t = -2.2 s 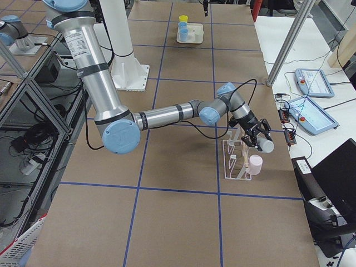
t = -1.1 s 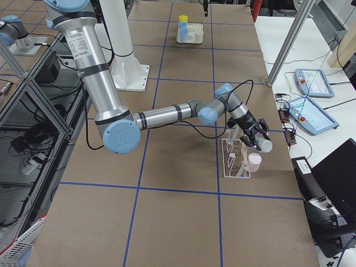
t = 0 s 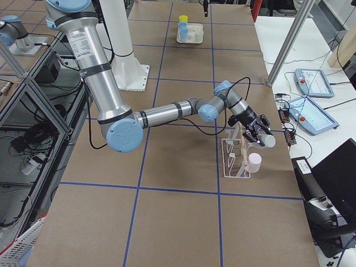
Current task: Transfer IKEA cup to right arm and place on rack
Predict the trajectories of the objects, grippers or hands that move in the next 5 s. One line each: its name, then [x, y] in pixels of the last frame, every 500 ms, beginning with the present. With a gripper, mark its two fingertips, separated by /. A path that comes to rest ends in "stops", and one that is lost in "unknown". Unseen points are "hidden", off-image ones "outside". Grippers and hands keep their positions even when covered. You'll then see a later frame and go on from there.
grey cup: [267, 140] [265, 141] [263, 142] [263, 142] [263, 142] [264, 142] [264, 141] [264, 138] [265, 135] [257, 133] [248, 131]
robot's right gripper: [263, 145]/[270, 137] [262, 146]/[269, 137] [260, 146]/[267, 138] [259, 146]/[266, 138] [259, 147]/[265, 138] [260, 147]/[267, 138] [261, 146]/[267, 137] [260, 145]/[267, 137] [262, 139]/[268, 130] [262, 131]/[269, 121] [246, 132]/[254, 122]

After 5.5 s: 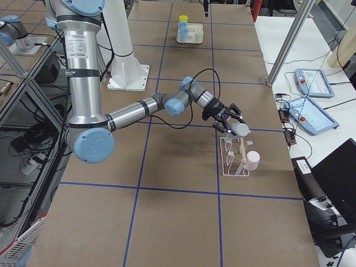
grey cup: [240, 130] [237, 133] [235, 136] [232, 140] [229, 144] stops
robot's left gripper: [207, 14]/[207, 17] [207, 14]/[207, 17] [207, 14]/[207, 17] [207, 14]/[207, 17] [207, 14]/[207, 17] [207, 14]/[207, 17] [207, 13]/[207, 16] [207, 12]/[207, 16] [205, 19]/[204, 23] [203, 22]/[202, 27] [201, 25]/[200, 30]
robot's right gripper: [237, 135]/[245, 125] [234, 139]/[242, 130] [233, 142]/[241, 133] [233, 142]/[240, 134] [231, 141]/[241, 129] [233, 136]/[243, 123] [233, 125]/[245, 111] [219, 108]/[233, 103] [210, 79]/[220, 85] [200, 73]/[208, 81] [200, 69]/[208, 77]

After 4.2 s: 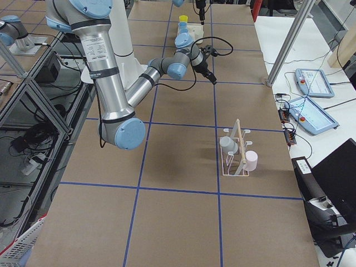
cream white cup: [197, 32] [197, 32] [197, 32] [197, 32] [197, 32] [200, 27] [202, 21] [203, 17] [201, 19] [198, 22] [196, 24]
robot's left gripper: [204, 21]/[203, 25] [202, 23]/[201, 28] [200, 27]/[199, 31] [200, 30]/[199, 33] [199, 32]/[199, 32] [201, 26]/[201, 26] [204, 19]/[204, 19] [202, 14]/[203, 14] [201, 15]/[201, 15] [197, 21]/[197, 21] [195, 23]/[195, 23]
robot's right gripper: [205, 76]/[214, 84] [200, 71]/[208, 79] [200, 69]/[208, 76] [199, 69]/[208, 76] [199, 69]/[207, 76] [200, 66]/[209, 73] [202, 58]/[212, 63] [198, 50]/[209, 54] [189, 42]/[200, 45] [188, 37]/[200, 38] [188, 35]/[200, 37]

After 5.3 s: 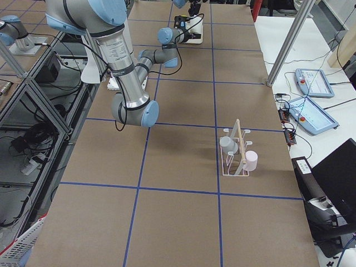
cream white cup: [195, 24] [195, 24] [194, 24] [194, 25] [194, 25] [194, 25] [194, 26] [203, 34] [213, 43] [223, 52] [237, 67]
robot's left gripper: [194, 23]/[195, 23] [192, 23]/[192, 23] [193, 23]/[193, 23] [193, 24]/[193, 24] [193, 25]/[193, 25] [193, 26]/[193, 26] [193, 26]/[193, 25] [195, 23]/[199, 19] [203, 22]/[207, 20] [209, 16]/[210, 17] [212, 10]/[210, 12]
robot's right gripper: [188, 35]/[200, 36] [188, 35]/[200, 35] [188, 35]/[200, 35] [188, 35]/[200, 35] [188, 34]/[200, 34] [189, 34]/[200, 34] [191, 33]/[199, 33] [194, 37]/[203, 37] [204, 45]/[213, 45] [219, 61]/[228, 59] [237, 78]/[248, 72]

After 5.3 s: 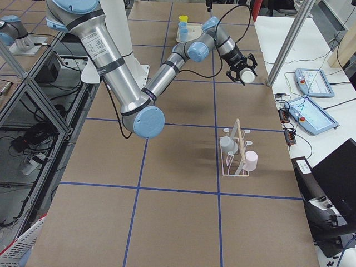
cream white cup: [246, 76] [259, 98] [261, 120] [261, 134] [260, 136] [261, 136] [261, 136] [260, 137] [259, 138] [257, 138] [255, 140]
robot's right gripper: [249, 89]/[260, 80] [261, 113]/[271, 104] [264, 135]/[272, 125] [260, 143]/[269, 133] [257, 145]/[266, 136] [256, 146]/[265, 137] [259, 144]/[267, 135] [261, 145]/[268, 136] [259, 145]/[267, 136] [256, 146]/[264, 137] [256, 146]/[264, 138]

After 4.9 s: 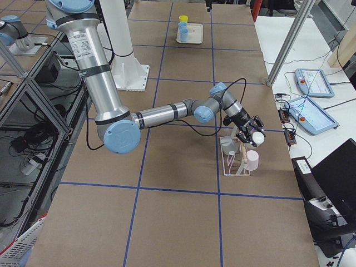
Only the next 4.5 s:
cream white cup: [256, 139] [252, 142] [248, 145] stops
robot's left gripper: [211, 10]/[209, 13] [211, 10]/[209, 13] [211, 10]/[209, 13] [213, 9]/[211, 12] [210, 10]/[208, 14] [198, 11]/[196, 15] [187, 8]/[185, 13] [186, 10]/[183, 15] [187, 13]/[184, 18] [187, 17]/[185, 20]
robot's right gripper: [256, 146]/[264, 138] [254, 145]/[265, 133] [258, 138]/[269, 125] [248, 124]/[264, 114] [230, 94]/[245, 96] [211, 74]/[222, 81] [203, 62]/[213, 69] stops

